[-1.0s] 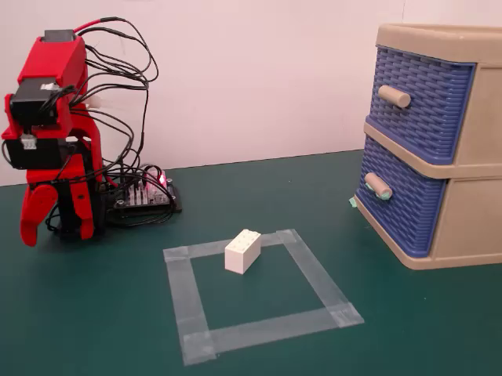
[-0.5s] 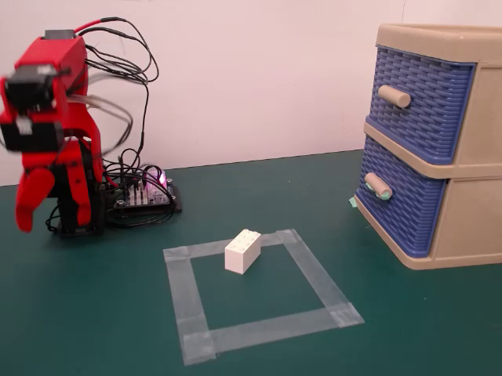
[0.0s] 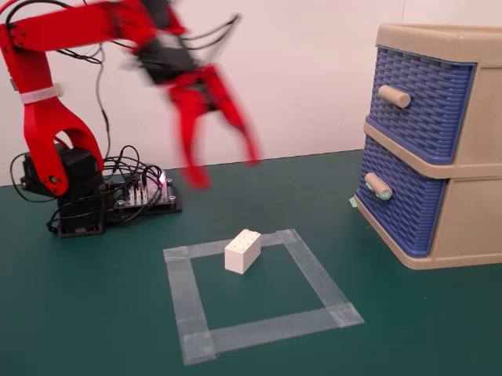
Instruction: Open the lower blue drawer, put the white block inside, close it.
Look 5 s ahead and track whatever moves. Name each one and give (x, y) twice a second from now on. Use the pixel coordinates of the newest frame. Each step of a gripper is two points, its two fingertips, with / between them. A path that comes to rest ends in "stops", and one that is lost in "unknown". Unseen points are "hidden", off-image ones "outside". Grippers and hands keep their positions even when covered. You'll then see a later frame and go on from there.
white block: (242, 251) (242, 251) (242, 251) (242, 251) (242, 251) (242, 251) (242, 251) (242, 251) (239, 250) (261, 104) (358, 131)
blue drawer with green-marked handle: (405, 196) (405, 196) (405, 196) (400, 196) (388, 196) (381, 196) stops
red robot gripper: (202, 186)/(255, 163) (314, 205)/(343, 174) (366, 222)/(374, 182) (366, 210)/(372, 180) (314, 204)/(322, 184) (275, 207)/(290, 197) (254, 223)/(282, 224) (234, 240)/(274, 251) (226, 247)/(258, 260) (244, 113)/(278, 96) (345, 143)/(372, 124)

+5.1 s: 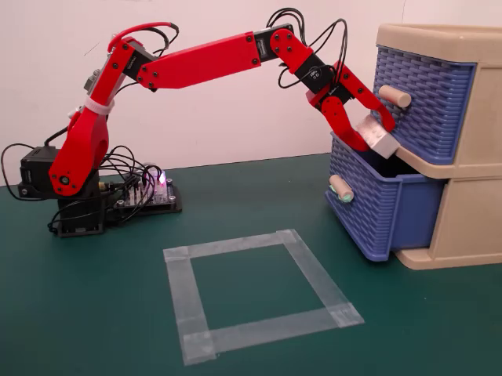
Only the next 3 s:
blue drawer with green-marked handle: (381, 196) (381, 196) (391, 197) (405, 196) stops
red robot gripper: (365, 149)/(391, 129) (278, 112)/(326, 85) (328, 208)/(369, 190) (284, 143)/(335, 124) (112, 216)/(169, 207) (41, 240)/(99, 236) (38, 236)/(96, 231)

